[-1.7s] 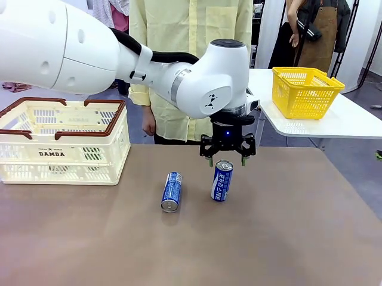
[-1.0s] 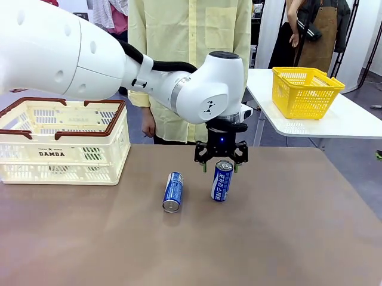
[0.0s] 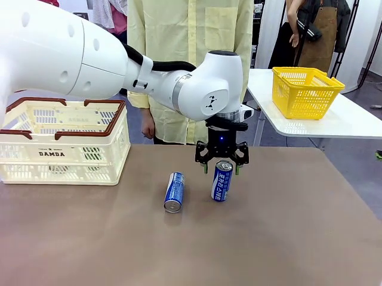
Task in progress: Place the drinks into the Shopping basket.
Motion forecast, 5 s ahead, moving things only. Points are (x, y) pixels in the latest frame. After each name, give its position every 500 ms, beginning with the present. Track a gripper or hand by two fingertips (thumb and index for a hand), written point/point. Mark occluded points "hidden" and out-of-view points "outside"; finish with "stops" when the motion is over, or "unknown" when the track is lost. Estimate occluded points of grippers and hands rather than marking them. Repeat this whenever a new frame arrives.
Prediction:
blue Pocari Sweat can: (222, 181) (222, 181) (222, 180) (219, 175) (208, 148) (147, 120) (127, 119) (114, 101) (69, 80) (45, 99) (27, 118)
hand on the right: outside outside outside outside (220, 144)/(223, 146) (215, 143)/(219, 146) (215, 143)/(218, 145) (213, 141)/(217, 143) stops
robot's left gripper: (237, 174)/(208, 172) (237, 175)/(209, 173) (232, 177)/(214, 175) (232, 177)/(215, 175) (217, 141)/(197, 140) (152, 112)/(130, 110) (145, 117)/(123, 115) (127, 95)/(107, 94) (76, 74)/(56, 73) (51, 91)/(32, 90) (34, 114)/(15, 115)

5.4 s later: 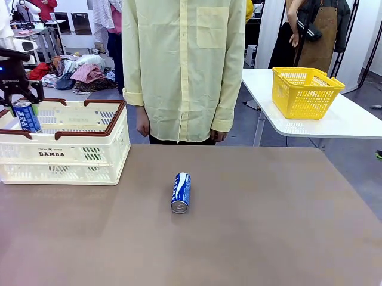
blue Pocari Sweat can: (28, 121) (38, 123) (40, 137) (42, 143) (44, 147) stops
hand on the left: (147, 133)/(144, 136) (149, 135)/(146, 137) (149, 135)/(146, 137) (149, 134)/(146, 136) (150, 133)/(147, 136) (151, 134)/(148, 137) (151, 136)/(148, 139) (151, 137)/(148, 139) (151, 138)/(148, 140) (152, 139)/(149, 142) (152, 141)/(148, 143)
robot's left gripper: (36, 115)/(17, 116) (44, 118)/(27, 118) (45, 132)/(28, 133) (49, 137)/(33, 137) (52, 133)/(29, 134) (53, 130)/(27, 130) (48, 75)/(23, 84) (19, 42)/(18, 70) outside outside outside

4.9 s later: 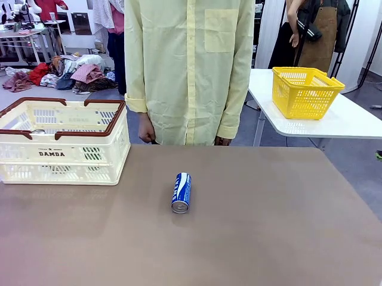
robot's left gripper: outside outside outside (8, 67)/(15, 102) (118, 79)/(95, 101) (177, 134)/(149, 139) (193, 169)/(167, 169) (192, 176)/(166, 174) (193, 177)/(166, 175) (198, 185)/(171, 183) (197, 194)/(170, 192)

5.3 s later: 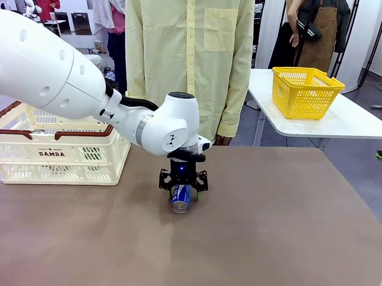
blue Pocari Sweat can: (181, 192) (182, 192) (183, 190) (178, 185) (165, 178) (154, 170) (155, 159) (71, 94) (62, 97) (58, 100) (63, 107)
robot's left gripper: (198, 199)/(171, 197) (195, 198)/(174, 197) (190, 199)/(178, 198) (185, 188)/(175, 187) (177, 168)/(164, 170) (168, 179)/(154, 181) (166, 167)/(153, 169) (87, 107)/(74, 107) (69, 110)/(58, 112) (71, 111)/(60, 113) (77, 113)/(67, 114)

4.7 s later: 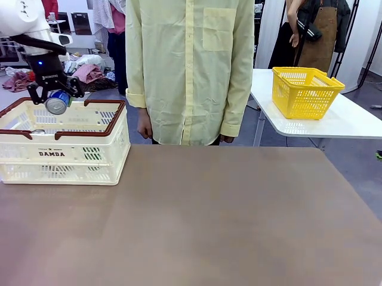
blue Pocari Sweat can: (59, 101) (64, 113) (65, 128) (63, 137) (62, 141) (72, 148) (88, 157) stops
robot's left gripper: (72, 111)/(61, 113) (79, 119)/(69, 119) (77, 136)/(68, 136) (74, 142)/(65, 142) (74, 147)/(65, 146) (76, 148)/(62, 147) (80, 145)/(56, 144) (80, 144)/(57, 143) (75, 122)/(50, 124) (55, 68)/(38, 85) outside

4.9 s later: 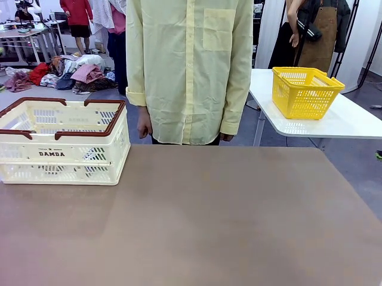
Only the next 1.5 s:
hand on the left: (147, 135)/(141, 138) (148, 136)/(143, 139) (147, 136)/(142, 140) (139, 134)/(133, 137)
hand on the right: (220, 139)/(224, 141) (220, 140)/(224, 142) (221, 141)/(225, 143) (188, 110)/(188, 115)
robot's left gripper: outside/(3, 87) outside outside outside

